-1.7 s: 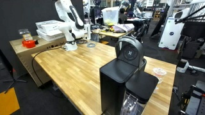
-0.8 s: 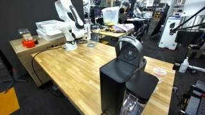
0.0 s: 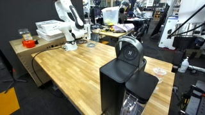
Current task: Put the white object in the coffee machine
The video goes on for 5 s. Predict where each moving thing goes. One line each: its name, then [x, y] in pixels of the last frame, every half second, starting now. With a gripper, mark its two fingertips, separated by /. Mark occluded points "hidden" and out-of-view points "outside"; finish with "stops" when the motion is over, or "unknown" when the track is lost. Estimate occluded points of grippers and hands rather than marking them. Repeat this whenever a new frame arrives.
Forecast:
black robot gripper: [174, 72]/[178, 66] [173, 74]/[177, 68] [172, 76]/[176, 70] [169, 81]/[174, 74] [166, 87]/[171, 80] [164, 92]/[168, 85] [158, 89]/[163, 83] [155, 89]/[161, 83] [155, 89]/[160, 83] [155, 94]/[160, 87] [154, 93]/[159, 87]

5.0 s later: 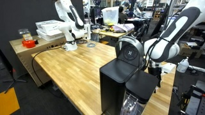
white coffee pod: [155, 89] [155, 89] [155, 89] [154, 89] [155, 85] [155, 80] [155, 74] [154, 68] [152, 61] [152, 56] [150, 53]
black robot gripper: [154, 93]/[159, 87] [155, 94]/[159, 89] [155, 95]/[158, 91] [155, 94]/[158, 90] [156, 90]/[159, 87] [158, 84]/[160, 81] [158, 79]/[160, 76] [157, 72]/[159, 69] [155, 66]/[158, 63] [155, 62]/[158, 59] [153, 59]/[156, 56]

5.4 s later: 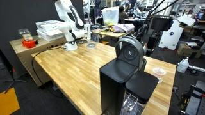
black robot gripper: [148, 55]/[150, 53] [145, 55]/[147, 53] [146, 58]/[147, 55] [147, 59]/[146, 56] [148, 59]/[146, 56] [146, 58]/[143, 56] [146, 58]/[143, 56] [146, 59]/[142, 57] [144, 59]/[141, 57] [142, 59]/[139, 57] [142, 59]/[137, 57]

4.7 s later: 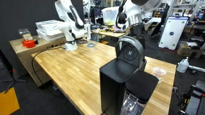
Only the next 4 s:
black robot gripper: [142, 59]/[138, 57] [142, 59]/[137, 57] [143, 59]/[135, 56] [145, 58]/[135, 55] [151, 54]/[141, 52] [158, 51]/[147, 50] [165, 47]/[155, 45] [173, 44]/[163, 40] [181, 41]/[171, 34]

